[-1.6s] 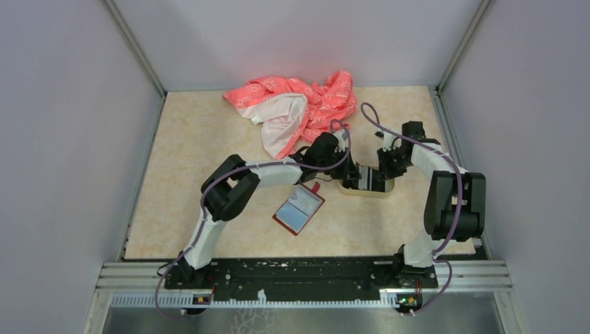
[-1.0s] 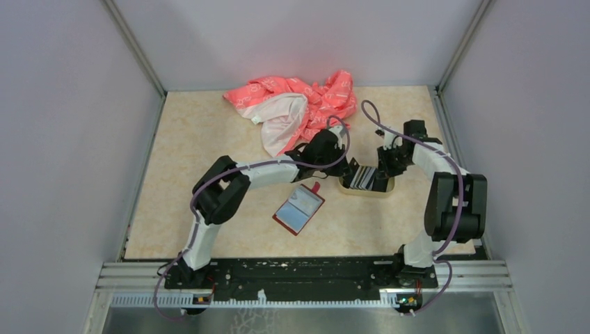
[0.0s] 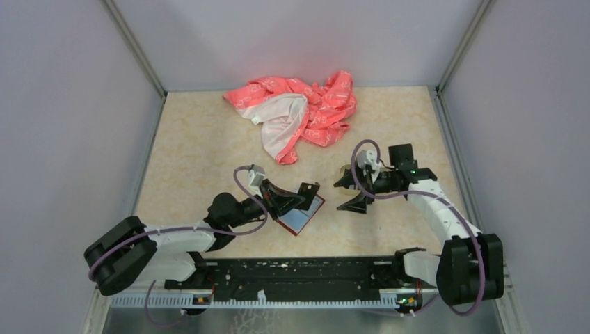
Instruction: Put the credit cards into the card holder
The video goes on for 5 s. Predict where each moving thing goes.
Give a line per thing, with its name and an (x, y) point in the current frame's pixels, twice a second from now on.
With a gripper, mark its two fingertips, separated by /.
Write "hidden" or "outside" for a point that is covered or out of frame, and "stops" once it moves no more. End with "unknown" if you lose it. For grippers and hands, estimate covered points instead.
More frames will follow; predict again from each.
black credit card: (307, 196) (307, 200) (307, 204) (303, 210) (304, 224) (304, 224) (299, 221) (286, 211) (285, 204) (286, 209) (286, 210)
robot's left gripper: (305, 197)/(305, 197) (304, 205)/(304, 205) (304, 204)/(305, 205) (294, 195)/(301, 213) (297, 211)/(301, 223) (304, 221)/(305, 226) (296, 215)/(296, 215) (281, 204)/(281, 204) (278, 197)/(278, 197) (281, 206)/(281, 206) (280, 208)/(280, 208)
robot's right gripper: (336, 206)/(334, 186) (309, 219)/(305, 206) (303, 211)/(303, 211) (303, 215)/(303, 215) (307, 229)/(307, 229) (307, 229)/(307, 229) (309, 231)/(305, 219) (316, 201)/(321, 188) (315, 202)/(321, 196) (315, 200)/(318, 198) (315, 203)/(317, 202)

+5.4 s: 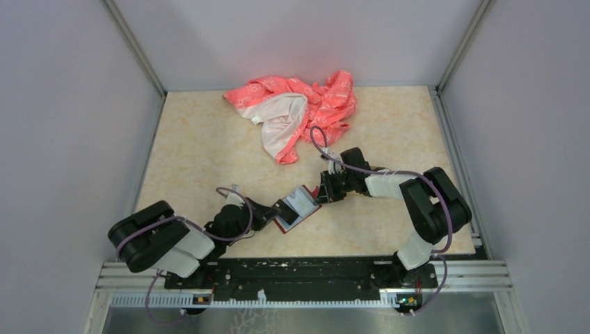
red card holder with blue sleeves: (297, 209) (297, 209) (297, 209) (297, 209) (297, 209) (297, 209) (297, 209) (297, 209) (298, 206) (306, 200) (307, 196)
black credit card: (286, 212) (287, 207) (286, 211) (288, 210) (286, 207) (286, 213) (286, 213) (286, 214) (291, 212) (298, 201) (296, 192)
robot's left gripper: (281, 209)/(281, 209) (282, 205)/(282, 205) (281, 208)/(281, 208) (282, 208)/(282, 208) (281, 204)/(281, 204) (280, 210)/(280, 210) (280, 210)/(280, 210) (282, 210)/(282, 210) (285, 209)/(285, 209) (293, 199)/(293, 199) (292, 188)/(292, 188)
robot's right gripper: (315, 202)/(316, 202) (315, 202)/(316, 202) (315, 202)/(316, 202) (315, 202)/(316, 202) (314, 203)/(316, 202) (314, 203)/(316, 202) (314, 203)/(316, 202) (314, 203)/(316, 202) (315, 196)/(323, 193) (315, 192)/(319, 189) (318, 189)/(322, 186)

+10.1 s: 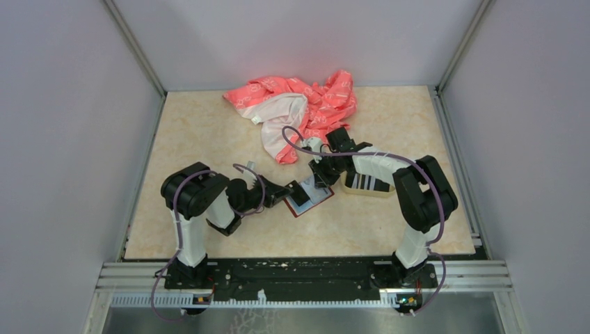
black credit card: (298, 194) (300, 192) (302, 195) (305, 194) (307, 193) (307, 193) (310, 192) hidden hidden hidden hidden
robot's left gripper: (293, 190)/(293, 190) (295, 190)/(295, 190) (298, 193)/(298, 193) (300, 192)/(300, 192) (301, 191)/(301, 191) (301, 192)/(301, 192) (305, 189)/(305, 189) (308, 189)/(309, 187) (308, 189)/(311, 185) stops
robot's right gripper: (317, 186)/(318, 185) (317, 186)/(318, 185) (316, 187)/(318, 185) (316, 187)/(318, 185) (317, 187)/(318, 185) (317, 186)/(319, 184) (317, 186)/(319, 184) (315, 191)/(317, 188) (303, 198)/(303, 198) (306, 195)/(306, 195) (312, 190)/(312, 190)

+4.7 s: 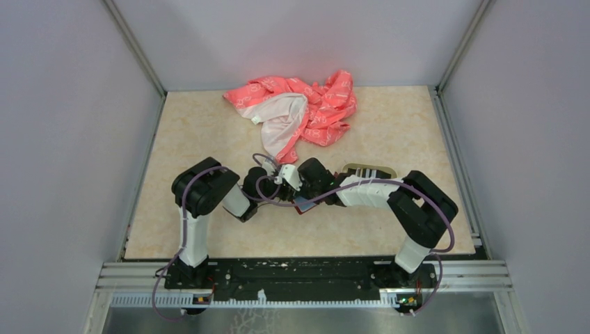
robot's left gripper: (308, 189)/(311, 183) (306, 190)/(309, 184) (293, 181)/(300, 182) (290, 169)/(301, 176) (352, 168)/(364, 174) (350, 172)/(364, 176) (352, 172)/(370, 177) (353, 173)/(374, 179) (351, 174)/(372, 180) (358, 177)/(373, 180) (365, 181)/(371, 181)
robot's right gripper: (310, 192)/(310, 192) (313, 193)/(313, 193) (331, 171)/(334, 165) (364, 164)/(369, 161) (378, 173)/(380, 172) (380, 183)/(381, 183) stops

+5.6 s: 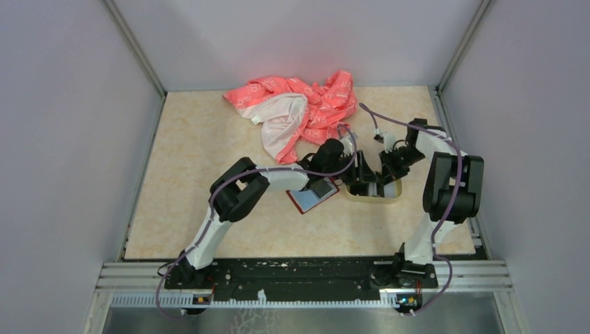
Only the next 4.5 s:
silver credit card: (368, 185) (368, 185) (368, 185) (367, 185) (365, 184) (362, 182) (361, 182) (360, 181) (356, 179) (348, 172)
robot's left gripper: (370, 182)/(379, 180) (372, 187)/(383, 186) (370, 189)/(381, 188) (369, 186)/(376, 186) (367, 186)/(368, 185) (363, 182)/(365, 182) (363, 182)/(364, 182) (360, 181)/(360, 181) (356, 181)/(356, 181) (342, 176)/(342, 176)
robot's right gripper: (382, 185)/(382, 185) (381, 184)/(381, 184) (382, 184)/(382, 184) (382, 184)/(382, 184) (382, 184)/(382, 184) (382, 184)/(382, 184) (382, 183)/(382, 183) (381, 181)/(382, 181) (377, 177)/(380, 175) (363, 177)/(369, 152)

